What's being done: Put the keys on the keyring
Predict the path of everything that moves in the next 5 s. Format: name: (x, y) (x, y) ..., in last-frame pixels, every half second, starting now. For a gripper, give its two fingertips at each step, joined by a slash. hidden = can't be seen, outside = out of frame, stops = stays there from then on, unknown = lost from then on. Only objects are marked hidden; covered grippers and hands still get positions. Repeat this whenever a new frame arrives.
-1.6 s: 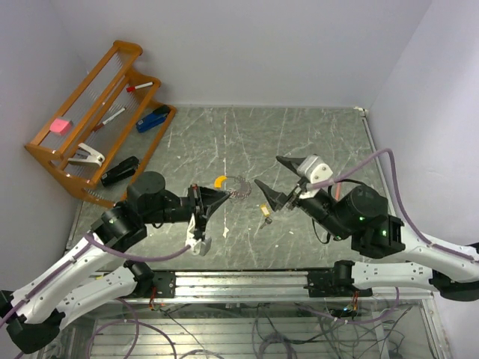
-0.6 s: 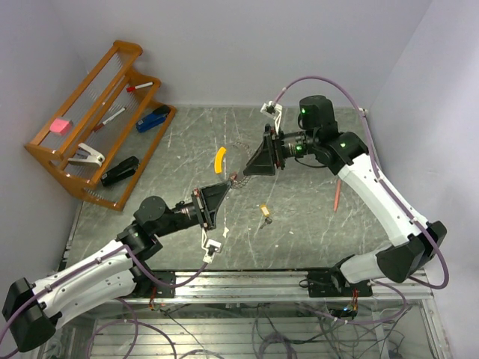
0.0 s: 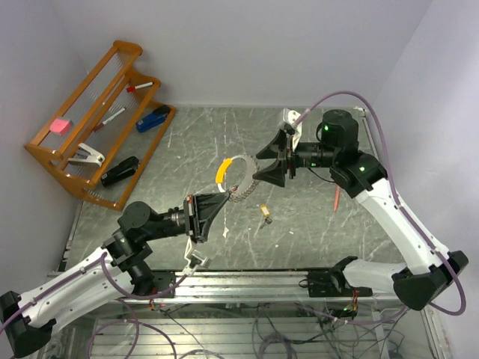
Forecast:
large metal keyring with yellow sleeve: (237, 178) (241, 187) (246, 195) (247, 196) (247, 196) (247, 196) (247, 196) (248, 195) stops
key with red tag: (234, 188) (236, 196) (238, 203) stops
robot's left gripper: (229, 194)/(229, 194) (232, 205)/(232, 205) (231, 208)/(231, 208) (234, 208)/(234, 208) stops
robot's right gripper: (252, 175)/(255, 157) (245, 170)/(244, 155) (247, 185)/(244, 178) (245, 197)/(241, 191) (243, 204)/(239, 198) (239, 201)/(238, 201) (238, 201)/(236, 199) stops

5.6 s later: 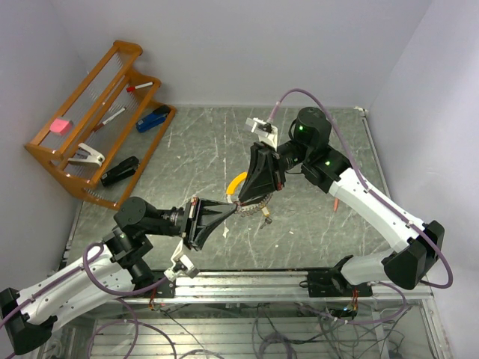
large metal keyring with yellow sleeve: (249, 193) (250, 193) (250, 195) (250, 196) (250, 198) (248, 196) (240, 187) (234, 179) (234, 178) stops
key with red tag: (239, 203) (240, 204) (240, 205) (239, 205) (240, 208) (242, 206) (238, 198) (235, 192) stops
robot's left gripper: (236, 207)/(236, 207) (236, 209)/(236, 209) (237, 211)/(237, 211) (237, 211)/(237, 211) (237, 214)/(237, 214) (237, 210)/(237, 210) (236, 200)/(236, 200) (233, 195)/(233, 195) (233, 194)/(233, 194) (233, 191)/(233, 191) (232, 189)/(232, 189)
robot's right gripper: (240, 199)/(239, 198) (239, 199)/(239, 199) (236, 201)/(236, 200) (230, 198)/(229, 197) (232, 194)/(232, 193) (244, 174)/(244, 168) (233, 185)/(235, 181) (237, 189)/(240, 186) (233, 189)/(235, 187) (231, 193)/(233, 190) (231, 183)/(234, 180)

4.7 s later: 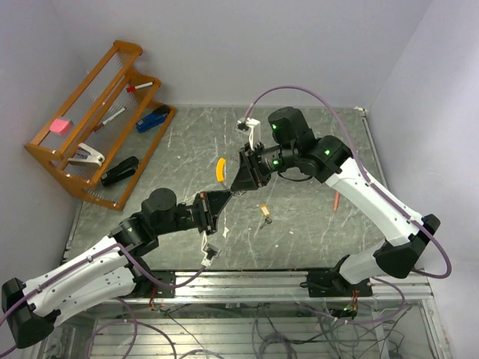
large metal keyring with yellow sleeve: (233, 176) (233, 174) (233, 171) (233, 168) (233, 169) (235, 177) (240, 185) (242, 194) (241, 204) (236, 214) (235, 215)
key with red tag: (234, 190) (234, 189) (234, 186) (235, 183) (235, 179) (238, 171) (241, 173) (242, 179) (242, 188) (239, 197) (239, 197)
robot's left gripper: (233, 191)/(233, 191) (232, 189)/(232, 189) (232, 185)/(232, 185) (233, 182)/(233, 182) (233, 177)/(233, 178) (230, 177)/(227, 182) (228, 166)/(228, 176) (228, 169)/(227, 179) (235, 174)/(232, 186) (239, 182)/(235, 193) (236, 188)/(235, 189)
robot's right gripper: (231, 188)/(234, 185) (231, 184)/(234, 181) (231, 185)/(234, 183) (234, 182)/(234, 181) (235, 176)/(235, 175) (239, 166)/(239, 165) (242, 166)/(242, 165) (245, 178)/(245, 177) (246, 184)/(246, 183) (239, 194)/(239, 192) (239, 191)/(239, 190)

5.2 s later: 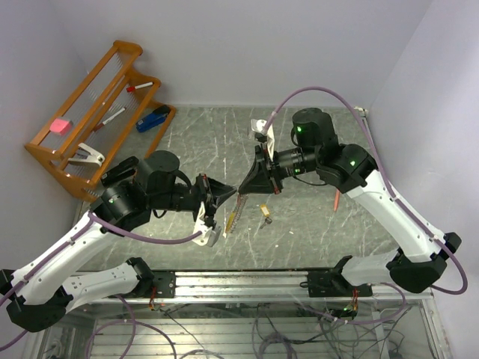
large metal keyring with yellow sleeve: (236, 214) (235, 210) (234, 205) (236, 203) (238, 205) (239, 209) (239, 212) (237, 208) (236, 207) (236, 210) (235, 212)
key with red tag: (240, 196) (237, 194) (238, 187) (237, 184) (234, 184) (233, 189) (233, 192) stops
robot's left gripper: (235, 189)/(235, 189) (235, 182)/(235, 182) (234, 177)/(234, 177) (234, 177)/(234, 177) (234, 177)/(234, 177) (233, 183)/(233, 183) (233, 186)/(233, 186) (233, 187)/(233, 187) (233, 186)/(233, 186) stops
robot's right gripper: (238, 191)/(238, 190) (238, 188)/(238, 186) (237, 181)/(237, 180) (237, 175)/(238, 174) (237, 174)/(238, 173) (242, 182)/(243, 175) (245, 201)/(245, 194) (243, 198)/(242, 191) (237, 198)/(236, 191) (235, 197)/(233, 191) (234, 197)/(233, 196)

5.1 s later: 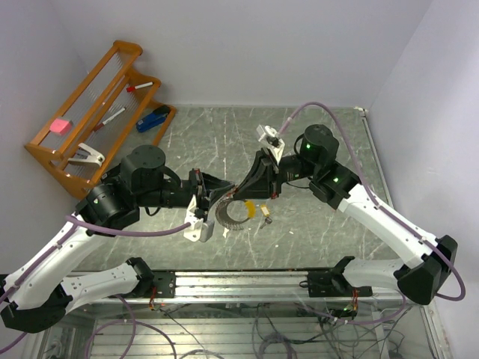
large metal keyring with yellow sleeve: (235, 212) (234, 206) (236, 202) (242, 206) (254, 213) (263, 230) (256, 244) (245, 241) (241, 226) (241, 215) (240, 215)
key with red tag: (231, 193) (230, 190) (230, 184) (233, 190) (242, 199) (250, 215) (251, 227) (246, 224) (239, 210) (235, 199) (235, 198)
robot's left gripper: (233, 183)/(233, 183) (230, 178)/(230, 178) (226, 166)/(226, 166) (229, 166)/(229, 174) (237, 190)/(233, 202) (235, 191)/(231, 202) (234, 196)/(230, 206) (237, 200)/(233, 209) (238, 196)/(234, 206) (234, 189)/(231, 198) (234, 185)/(231, 192)
robot's right gripper: (233, 197)/(233, 196) (232, 193)/(232, 192) (233, 186)/(233, 185) (239, 190)/(239, 189) (247, 200)/(247, 199) (252, 217)/(252, 217) (253, 233)/(254, 233) (248, 228)/(249, 228) (239, 211)/(240, 211) (237, 201)/(237, 201) (236, 200)/(237, 199)

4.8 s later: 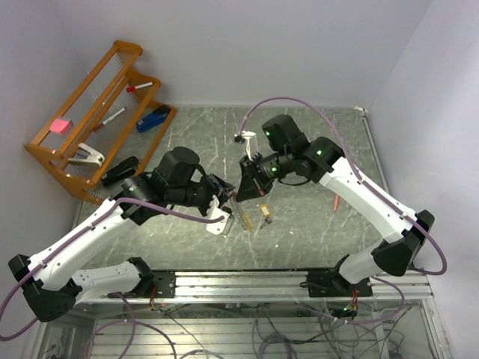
large metal keyring with yellow sleeve: (241, 213) (239, 216) (238, 211) (236, 206) (232, 202) (239, 196) (239, 192) (239, 191) (244, 187) stops
key with red tag: (235, 197) (235, 198) (235, 191) (236, 183) (233, 177) (235, 171) (236, 167) (236, 164) (236, 162) (237, 160) (237, 157)
robot's left gripper: (234, 186)/(230, 194) (234, 188)/(233, 190) (234, 185)/(234, 185) (233, 176)/(233, 176) (233, 172)/(233, 172) (233, 166)/(233, 166) (234, 163)/(234, 163) (234, 164)/(234, 164) (233, 161)/(233, 161) stops
robot's right gripper: (236, 199)/(237, 199) (236, 200)/(236, 199) (236, 194)/(237, 194) (235, 184)/(235, 184) (234, 179)/(235, 178) (235, 172)/(235, 171) (238, 168)/(238, 167) (239, 165)/(239, 164) (239, 161)/(239, 161) (239, 157)/(240, 157) (236, 154)/(236, 153)

